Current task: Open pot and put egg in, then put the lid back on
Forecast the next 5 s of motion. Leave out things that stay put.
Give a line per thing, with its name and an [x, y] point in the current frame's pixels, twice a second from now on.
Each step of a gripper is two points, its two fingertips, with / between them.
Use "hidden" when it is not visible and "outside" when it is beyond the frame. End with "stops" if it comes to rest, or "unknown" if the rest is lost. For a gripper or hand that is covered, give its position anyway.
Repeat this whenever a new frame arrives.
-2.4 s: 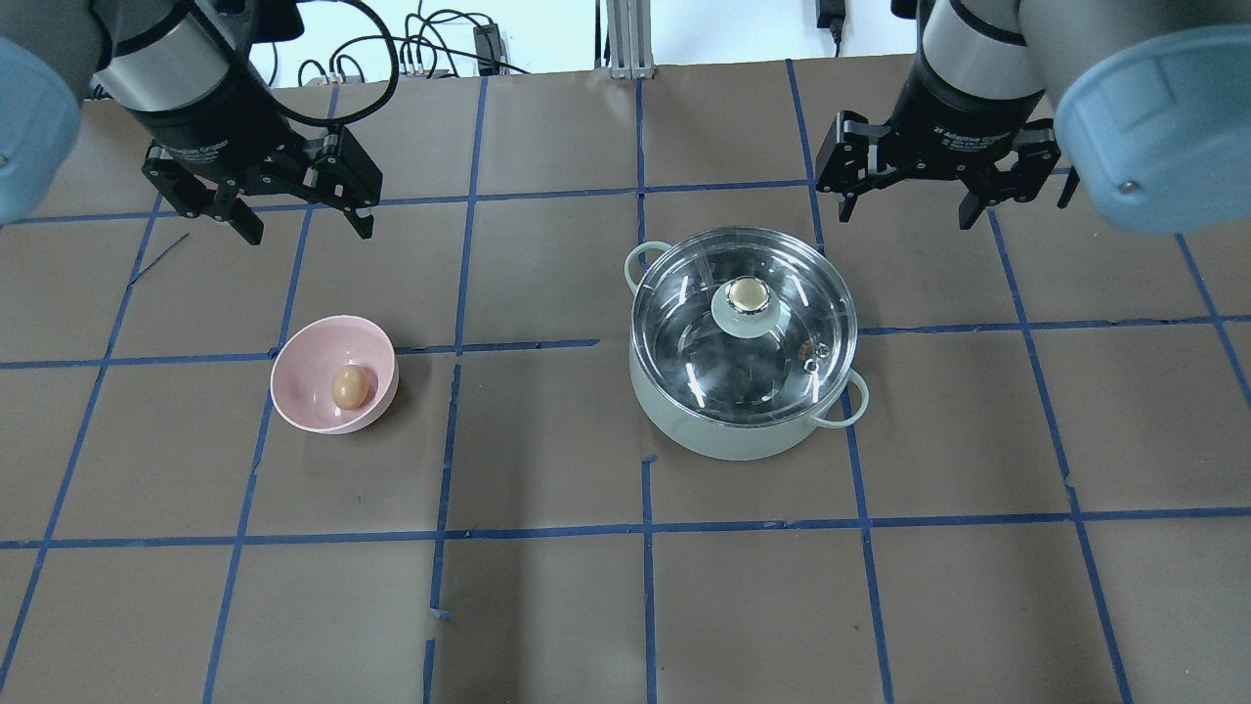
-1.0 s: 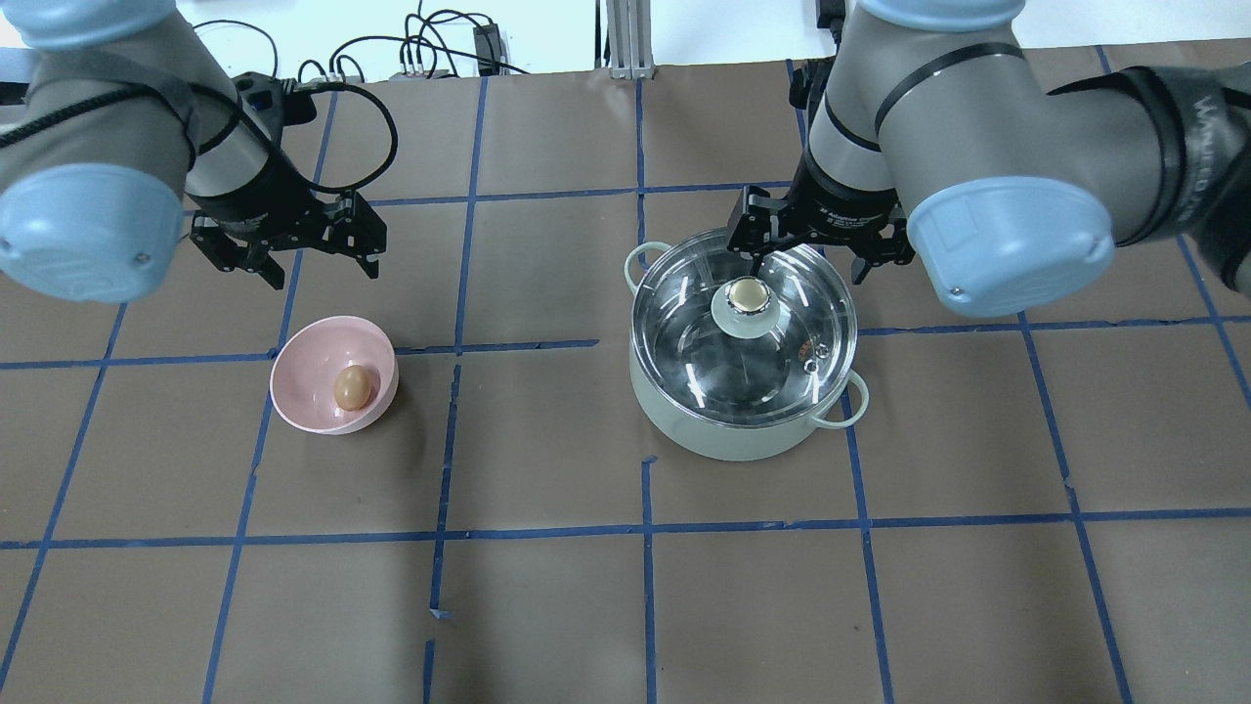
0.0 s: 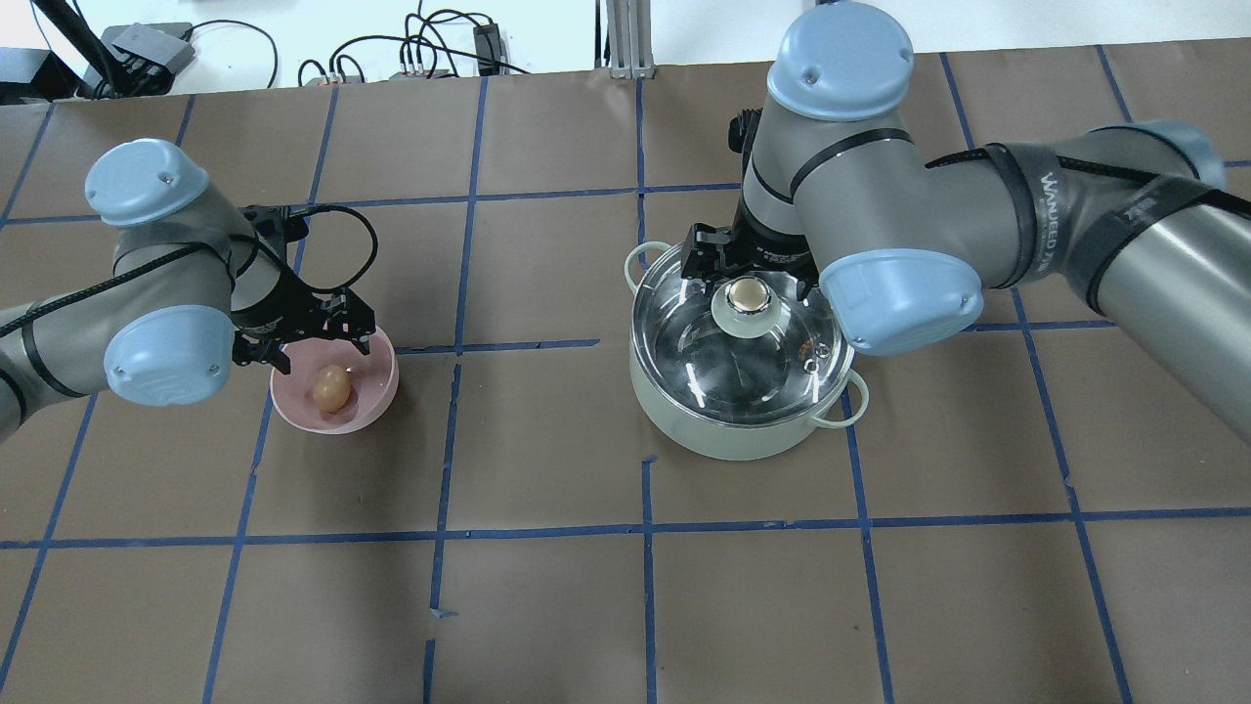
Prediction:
glass pot lid: [745, 325] [745, 325] [745, 325] [745, 325] [758, 290] [816, 248] [904, 214] [953, 202] [975, 201] stops
robot's left gripper: [290, 367]/[362, 349] [294, 375]/[364, 357] [303, 386]/[372, 375] [308, 380]/[375, 375] [312, 377]/[377, 374] [316, 375]/[379, 374] [318, 377]/[379, 376] [318, 379]/[380, 378] [325, 391]/[386, 390] [330, 389]/[388, 388] [338, 391]/[384, 390]
robot's right gripper: [713, 288]/[798, 293] [714, 288]/[791, 293] [716, 291]/[786, 296] [727, 295]/[772, 298] [735, 267]/[781, 270] [782, 205]/[831, 209] [892, 171]/[945, 176] [940, 160]/[993, 163] [966, 158]/[1020, 161] stops

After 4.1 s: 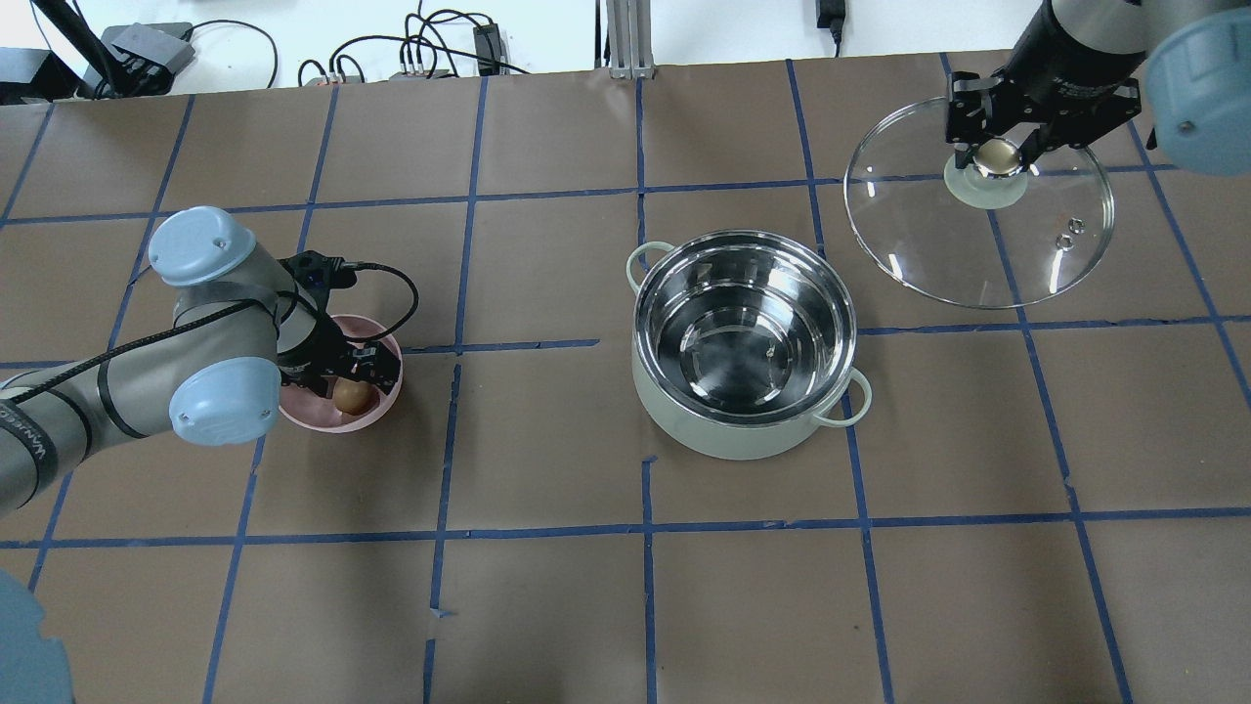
glass pot lid: [979, 201] [979, 202] [978, 203] [977, 203] [972, 203] [970, 203] [974, 205] [985, 210] [1014, 217] [1036, 221] [1036, 223]
brown egg: [352, 393] [351, 394] [351, 394] [350, 395] [347, 386] [342, 354] [384, 310] [500, 268] [605, 265] [684, 283] [713, 294]
robot's left gripper: [326, 391]/[387, 389] [331, 389]/[388, 388] [339, 391]/[384, 390] [345, 392]/[378, 391] [341, 384]/[375, 383] [322, 358]/[358, 358] [360, 301]/[399, 295] [486, 262]/[527, 250] [598, 267]/[637, 252] [665, 286]/[702, 269] [693, 295]/[729, 278]
robot's right gripper: [966, 159]/[1020, 162] [965, 159]/[1019, 163] [965, 159]/[1019, 163] [965, 160]/[1018, 163] [959, 160]/[1013, 163] [958, 160]/[1011, 164] [958, 160]/[1011, 164] [966, 162]/[1020, 165] [1009, 174]/[1065, 176] [1021, 178]/[1077, 180] [1021, 179]/[1078, 181]

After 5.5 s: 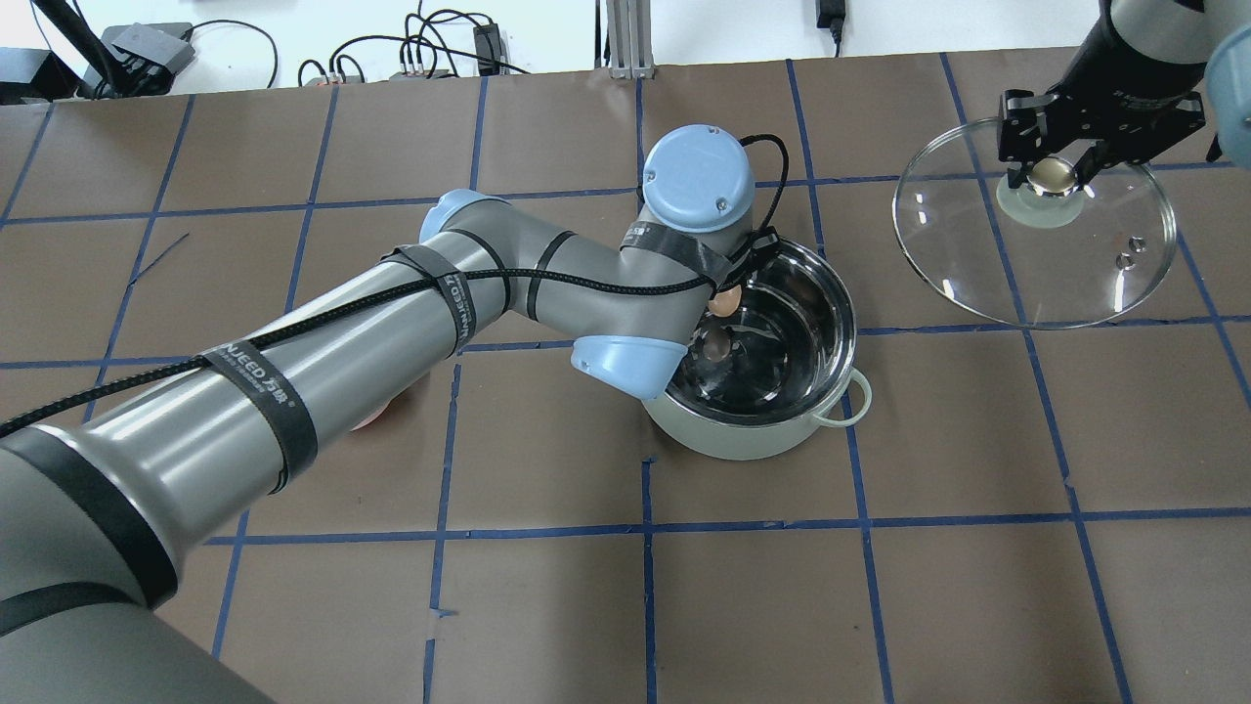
glass pot lid: [1036, 223] [1034, 223] [1013, 226] [940, 245] [820, 279] [750, 305] [739, 315] stops
robot's left gripper: [701, 296]/[737, 280] [702, 290]/[744, 272] [657, 253]/[728, 220] [480, 224]/[567, 200] [286, 255]/[390, 244] [240, 275]/[347, 274] stops
robot's right gripper: [1020, 179]/[1076, 181] [1019, 178]/[1075, 181] [1011, 180]/[1067, 182] [926, 198]/[979, 205] [784, 234]/[833, 248] [736, 265]/[783, 278] [722, 275]/[768, 287] stops

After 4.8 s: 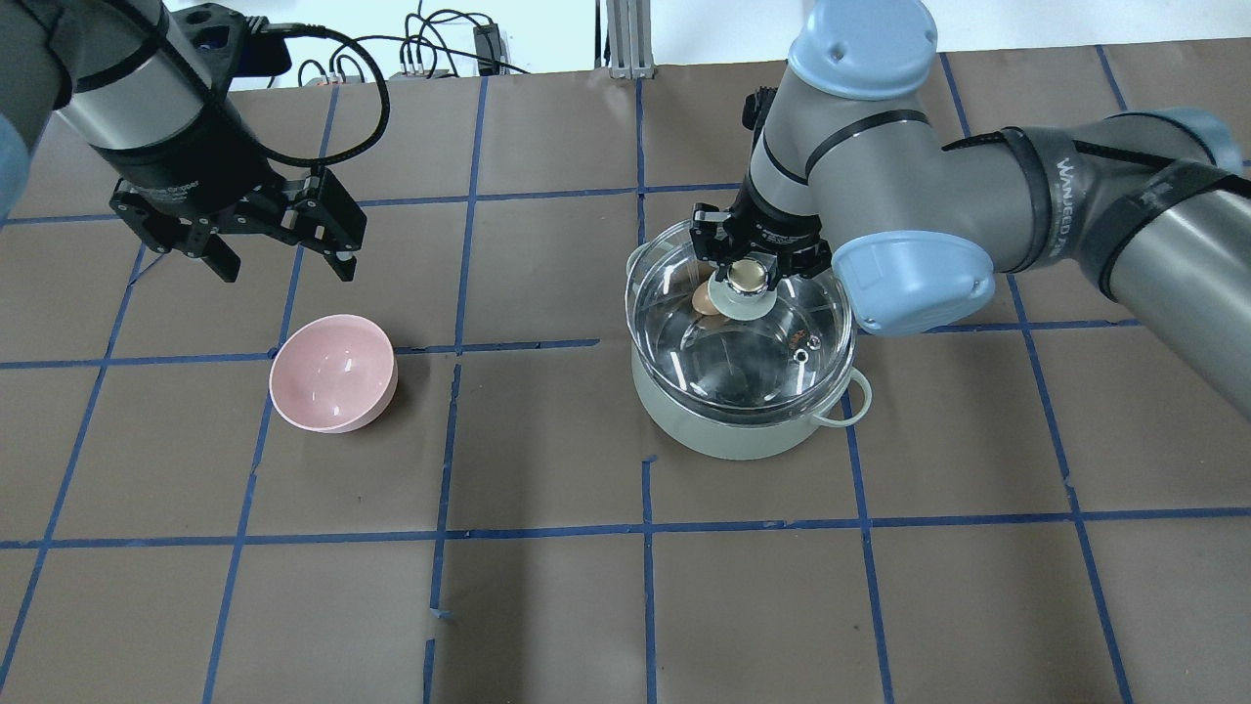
robot's right gripper: [725, 273]/[770, 282] [732, 277]/[776, 285] [732, 278]/[777, 287] [732, 276]/[776, 285] [732, 280]/[776, 290] [732, 284]/[776, 294] [731, 286]/[775, 296] [733, 286]/[777, 296] [721, 280]/[788, 296] [743, 233]/[828, 252] [837, 201]/[935, 212]

